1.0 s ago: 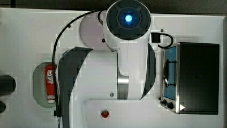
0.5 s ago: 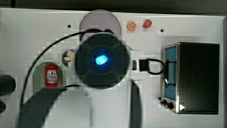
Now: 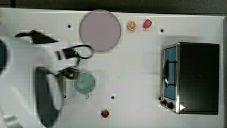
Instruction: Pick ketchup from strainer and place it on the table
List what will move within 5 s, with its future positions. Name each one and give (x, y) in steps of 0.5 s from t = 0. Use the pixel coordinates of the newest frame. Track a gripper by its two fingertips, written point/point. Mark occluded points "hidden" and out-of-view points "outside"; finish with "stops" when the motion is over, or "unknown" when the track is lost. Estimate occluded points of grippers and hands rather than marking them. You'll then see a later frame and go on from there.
red ketchup bottle: hidden (52, 83) (52, 83) (52, 83) (52, 83) (52, 82) (37, 80) (32, 70) (63, 59) (112, 49) (129, 49)
gripper: (74, 71)/(53, 61) (41, 84)/(20, 82) (37, 85)/(17, 85) (51, 87)/(35, 87) (59, 82)/(44, 81) (57, 82)/(47, 81) (43, 84)/(32, 82) (31, 72)/(16, 68) (68, 52)/(56, 47) (124, 48)/(113, 42) (133, 51)/(123, 46)

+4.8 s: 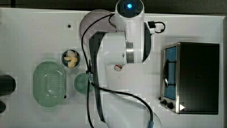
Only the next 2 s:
red ketchup bottle: (129, 49) hidden hidden hidden (116, 76)
gripper: (135, 50)/(124, 44) (125, 57)/(115, 52) (121, 75)/(111, 70) (124, 76)/(111, 69) (132, 54)/(116, 46)

